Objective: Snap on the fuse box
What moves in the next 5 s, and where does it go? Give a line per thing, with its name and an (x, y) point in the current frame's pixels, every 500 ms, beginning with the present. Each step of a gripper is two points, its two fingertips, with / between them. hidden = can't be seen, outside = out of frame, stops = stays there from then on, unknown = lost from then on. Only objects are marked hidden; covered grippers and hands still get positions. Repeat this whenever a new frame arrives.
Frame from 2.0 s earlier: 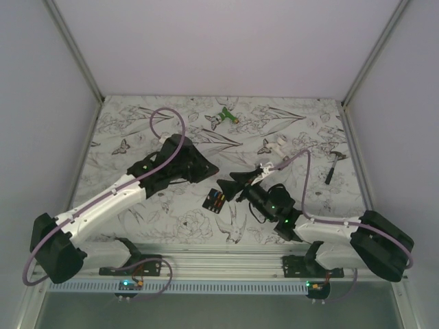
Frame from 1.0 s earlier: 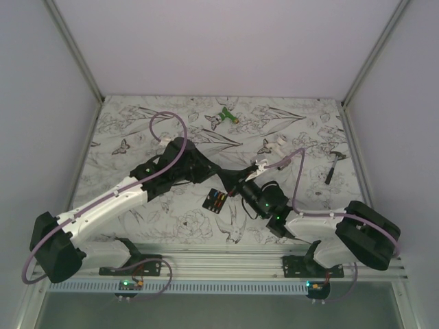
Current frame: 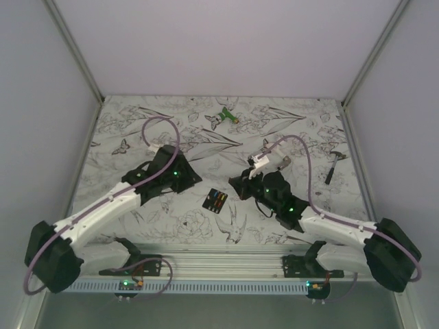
robot's left gripper: (193, 183)/(201, 179) (197, 203)/(200, 202) (206, 207)/(208, 206) (207, 208)/(211, 207) (181, 199)/(192, 195) (158, 200)/(180, 196) (152, 200)/(177, 195) stops
robot's right gripper: (230, 180)/(230, 180) (241, 190)/(241, 190) (239, 190)/(239, 190) (232, 192)/(232, 192) (225, 194)/(225, 194) (219, 198)/(219, 198) stops

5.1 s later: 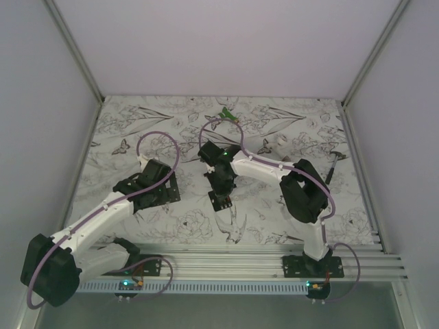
robot's right gripper: (220, 201)/(220, 201) (219, 201)/(219, 201) (219, 200)/(221, 200) (220, 201)/(224, 199) (221, 200)/(224, 198) (224, 201)/(224, 200) (225, 201)/(225, 201) (225, 200)/(225, 200) (230, 201)/(230, 201) (229, 203)/(230, 203) (227, 201)/(231, 198)

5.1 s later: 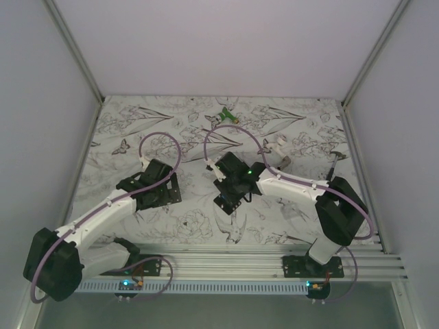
clear plastic cover: (289, 210) (289, 210) (289, 210) (289, 210) (289, 210) (289, 210) (289, 210) (289, 210) (289, 210) (283, 209) (271, 208)
robot's right gripper: (227, 201)/(231, 198) (229, 203)/(231, 201) (229, 202)/(229, 202) (230, 203)/(230, 203) (231, 202)/(231, 202) (231, 202)/(231, 202) (230, 202)/(231, 200) (246, 198)/(263, 192) (280, 200)/(303, 206) (273, 204)/(295, 210) (249, 198)/(271, 198)

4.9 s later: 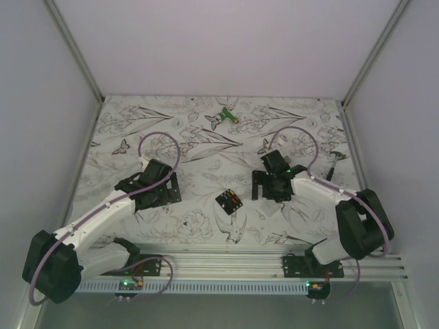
clear plastic cover: (270, 208) (272, 207) (272, 207) (273, 208) (272, 207) (246, 197) (234, 197) (233, 197) stops
robot's right gripper: (253, 199)/(276, 200) (256, 202)/(279, 200) (266, 210)/(290, 209) (265, 206)/(284, 206) (266, 205)/(279, 205) (240, 187)/(252, 183) (228, 198)/(238, 192) (226, 198)/(237, 192) (226, 199)/(236, 192) (226, 201)/(236, 194) (227, 202)/(238, 196)

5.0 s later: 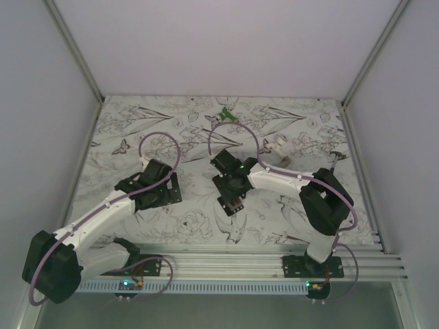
robot's left gripper: (154, 204)/(178, 199) (156, 205)/(180, 199) (176, 202)/(198, 198) (207, 197)/(220, 197) (221, 203)/(229, 202) (226, 204)/(229, 204) (218, 203)/(225, 203) (176, 182)/(199, 180) (113, 187)/(138, 177) (120, 180)/(144, 174) (135, 171)/(158, 171)
robot's right gripper: (227, 202)/(238, 196) (227, 202)/(238, 196) (230, 201)/(243, 195) (236, 202)/(243, 200) (235, 204)/(240, 203) (235, 206)/(239, 205) (237, 203)/(243, 202) (273, 170)/(296, 172) (304, 174)/(327, 182) (293, 164)/(316, 166) (292, 161)/(314, 162)

